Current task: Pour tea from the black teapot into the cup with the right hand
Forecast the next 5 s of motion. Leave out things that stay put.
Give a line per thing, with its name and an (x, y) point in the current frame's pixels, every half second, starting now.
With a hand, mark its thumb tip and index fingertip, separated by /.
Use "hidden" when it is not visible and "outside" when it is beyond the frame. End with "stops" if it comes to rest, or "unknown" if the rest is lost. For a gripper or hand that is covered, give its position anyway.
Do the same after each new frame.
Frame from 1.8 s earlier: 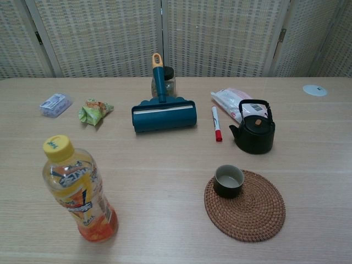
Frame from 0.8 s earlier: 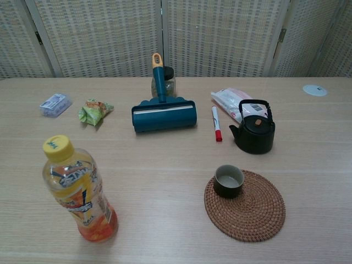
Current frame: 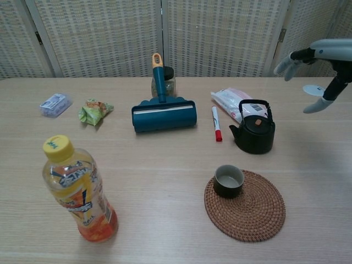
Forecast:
black teapot: (254, 131) (254, 131) (254, 131) (255, 134) (257, 140) (258, 143) (259, 145) stops
five-fingered robot hand: (304, 111)/(275, 73) (275, 115)/(251, 82) (259, 120)/(240, 91) (256, 123)/(239, 95) (256, 121)/(238, 93) (270, 129)/(242, 96) (294, 140)/(262, 107) (304, 155)/(272, 123) (299, 166)/(269, 133) (291, 171)/(262, 138) (286, 175)/(258, 142)

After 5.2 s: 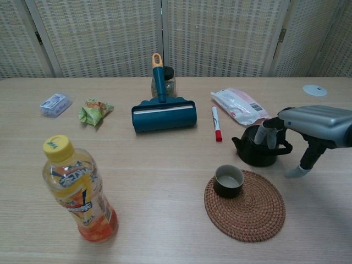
black teapot: (260, 146) (260, 146) (260, 146) (261, 147) (263, 148) (265, 149) (266, 150) (268, 151) (273, 155) (280, 143) (283, 135)
five-fingered robot hand: (285, 175)/(257, 143) (281, 174)/(261, 147) (269, 173)/(264, 150) (265, 175)/(268, 153) (267, 180)/(271, 161) (272, 187)/(276, 168) (275, 190)/(284, 169) (270, 176)/(291, 159) (259, 150)/(290, 136) (261, 131)/(290, 121) (268, 107)/(291, 109)

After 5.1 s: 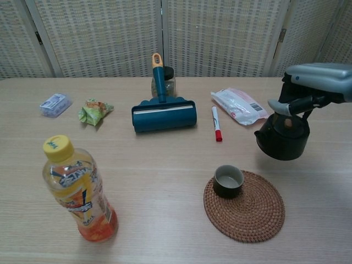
black teapot: (283, 134) (290, 131) (282, 136) (278, 139) (270, 144) (259, 143) (256, 141) (255, 139) (257, 137) stops
five-fingered robot hand: (269, 102)/(291, 107) (265, 105)/(296, 103) (255, 114)/(286, 110) (252, 117)/(282, 113) (242, 127)/(272, 121) (227, 134)/(257, 126) (223, 140)/(252, 128) (222, 143)/(250, 130) (223, 144)/(251, 131) (225, 145)/(253, 133) (224, 147)/(252, 135)

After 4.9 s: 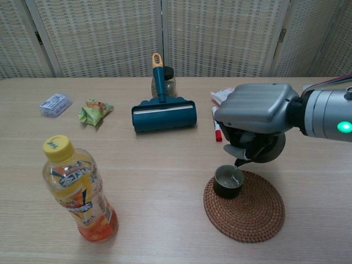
black teapot: (258, 138) (257, 138) (256, 139) (258, 142) (267, 144) (293, 131) (294, 129) (281, 134) (281, 137) (280, 141) (282, 142)
five-fingered robot hand: (224, 147)/(252, 135) (223, 148)/(251, 136) (223, 148)/(250, 137) (225, 143)/(254, 132) (236, 127)/(268, 118) (267, 106)/(299, 100) (270, 112)/(301, 101) (270, 127)/(297, 107) (277, 133)/(301, 111) (281, 137)/(303, 115) (282, 140)/(301, 121)

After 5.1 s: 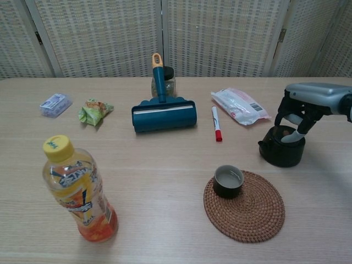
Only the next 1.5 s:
five-fingered robot hand: (282, 140)/(300, 122) (283, 141)/(285, 128) (284, 134)/(260, 91) (318, 106)/(299, 74)

